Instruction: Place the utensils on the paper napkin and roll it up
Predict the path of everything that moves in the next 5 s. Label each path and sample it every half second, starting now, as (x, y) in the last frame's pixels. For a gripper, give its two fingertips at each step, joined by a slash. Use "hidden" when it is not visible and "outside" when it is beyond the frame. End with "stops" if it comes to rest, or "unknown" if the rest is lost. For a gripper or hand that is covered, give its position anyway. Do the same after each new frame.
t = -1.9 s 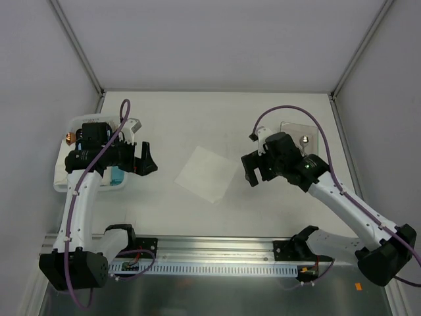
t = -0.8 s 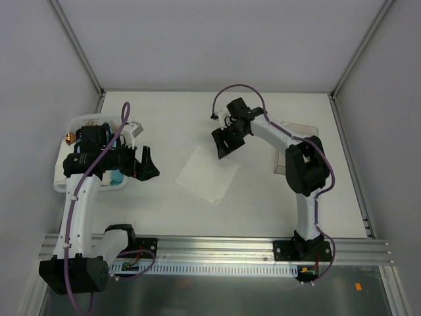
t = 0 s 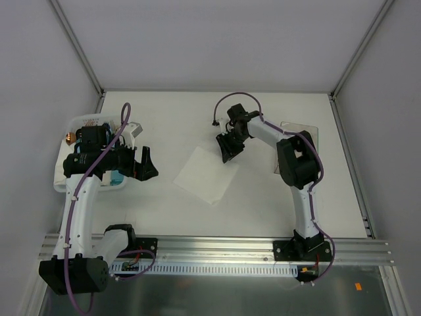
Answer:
white paper napkin: (207, 175) (208, 176) (217, 174) (220, 173) stops
robot's left gripper: (140, 165)/(158, 172) (138, 165)/(157, 172) (138, 162)/(157, 167) (162, 156)/(169, 157) (188, 162)/(190, 162) (191, 167)/(193, 166) (189, 156)/(198, 155) (179, 141)/(192, 147) (169, 151)/(184, 158) (167, 152)/(182, 159) (166, 152)/(182, 160)
robot's right gripper: (224, 162)/(228, 160) (232, 162)/(232, 162) (247, 167)/(247, 167) (237, 159)/(244, 159) (233, 174)/(233, 174) (231, 179)/(231, 179) (237, 149)/(248, 149) (292, 137)/(299, 138) (303, 160)/(307, 161) (302, 160)/(305, 161) (303, 159)/(303, 159)

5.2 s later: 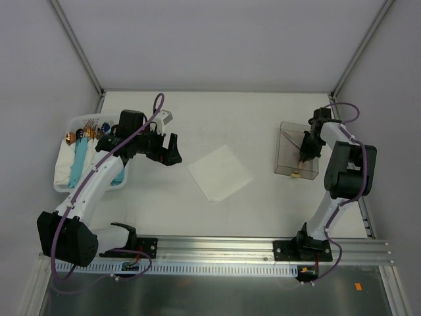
spoon with wooden handle: (303, 153) (292, 138) (238, 152) (225, 159) (220, 160) (220, 160) (222, 161) stops
robot's left gripper: (166, 152)/(182, 160) (161, 150)/(179, 158) (150, 153)/(172, 157) (147, 153)/(170, 157) (147, 153)/(169, 157) (147, 153)/(169, 157) (147, 153)/(170, 157) (149, 150)/(171, 155) (156, 149)/(176, 156) (157, 152)/(176, 160) (158, 155)/(176, 163)
robot's right gripper: (303, 160)/(303, 160) (292, 149)/(292, 149) (240, 161)/(240, 161) (223, 169)/(223, 169) (220, 169)/(220, 169) (214, 168)/(221, 170) (217, 170)/(224, 170) (223, 158)/(232, 159) (296, 122)/(303, 124) (299, 146)/(311, 148) (300, 149)/(311, 151)

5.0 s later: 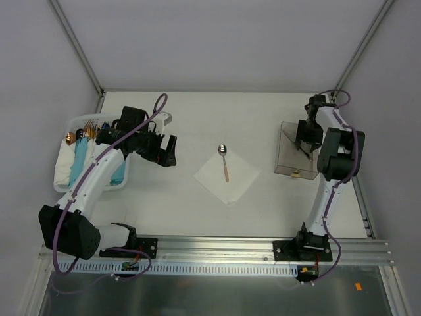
metal table knife: (297, 145) (297, 145) (297, 142) (297, 142) (297, 142) (298, 142) (296, 142) (292, 133) (258, 148) (235, 157) (229, 161)
robot's left gripper: (158, 155)/(176, 163) (158, 156)/(176, 165) (158, 156)/(177, 164) (159, 156)/(178, 163) (159, 156)/(178, 163) (158, 156)/(177, 163) (158, 156)/(177, 163) (157, 155)/(176, 162) (155, 153)/(175, 159) (158, 160)/(178, 165) (185, 169)/(187, 169)
robot's right gripper: (300, 149)/(311, 151) (301, 150)/(301, 150) (300, 145)/(300, 145) (295, 145)/(303, 146) (298, 149)/(302, 150) (299, 150)/(300, 151) (300, 146)/(301, 146) (299, 138)/(300, 138) (253, 151)/(254, 151) (234, 163)/(235, 163) (230, 164)/(231, 164)

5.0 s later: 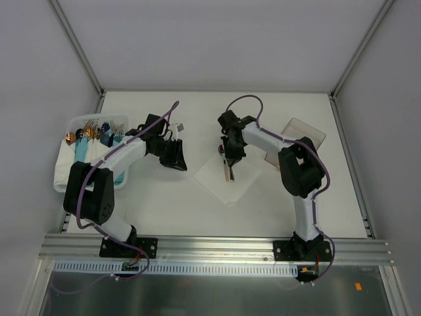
spoon with wooden handle: (224, 163) (224, 163) (224, 162) (222, 158) (221, 160) (221, 160) (221, 160) (220, 159) (218, 157) (224, 160) (224, 163)
robot's left gripper: (185, 169)/(187, 169) (204, 176)/(205, 176) stops
robot's right gripper: (230, 164)/(231, 164) (229, 166)/(230, 166) (228, 167)/(229, 167) (228, 169)/(229, 169) (224, 166)/(231, 166) (222, 163)/(227, 163) (218, 162)/(223, 163) (217, 164)/(219, 164) (217, 162)/(218, 163) (223, 165)/(224, 165) (224, 167)/(225, 167)

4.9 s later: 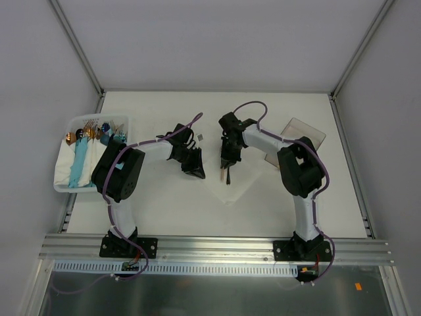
robot's left gripper: (203, 177)/(205, 177) (203, 177)/(205, 176) (203, 177)/(205, 176) (203, 177)/(205, 176) (203, 172)/(206, 172) (216, 170)/(221, 179) (223, 202)/(224, 210) (225, 199)/(225, 206) (227, 200)/(227, 206) (228, 203)/(228, 204) (223, 210)/(223, 211)
robot's right gripper: (223, 167)/(224, 167) (225, 169)/(227, 169) (225, 168)/(227, 168) (225, 167)/(228, 167) (225, 156)/(230, 156) (249, 170)/(253, 172) (254, 167)/(257, 169) (253, 167)/(256, 168) (252, 168)/(256, 170) (248, 171)/(252, 172) (238, 177)/(241, 178)

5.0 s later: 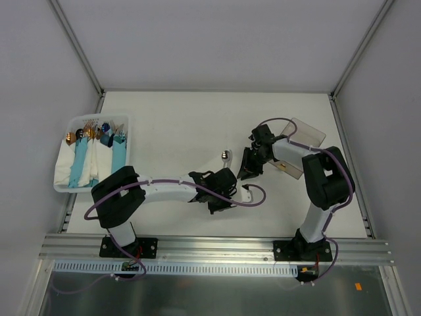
white paper napkin: (225, 178) (223, 180) (222, 180) (221, 177) (221, 175) (221, 173) (220, 172) stops
robot's left gripper: (223, 210)/(223, 211) (225, 209)/(225, 209) (229, 200)/(229, 200) (231, 193)/(231, 194) (232, 185)/(232, 186) (232, 179)/(232, 179) (231, 173)/(231, 174) (229, 170)/(229, 171) (228, 168)/(228, 169) (221, 159)/(224, 170) (221, 178)/(222, 179)
robot's right gripper: (238, 177)/(241, 178) (235, 180)/(238, 181) (234, 177)/(238, 178) (239, 178)/(245, 180) (248, 179)/(255, 181) (247, 178)/(253, 181) (244, 180)/(250, 182) (241, 179)/(244, 181) (236, 182)/(239, 184) (234, 183)/(237, 184) (233, 183)/(235, 185)

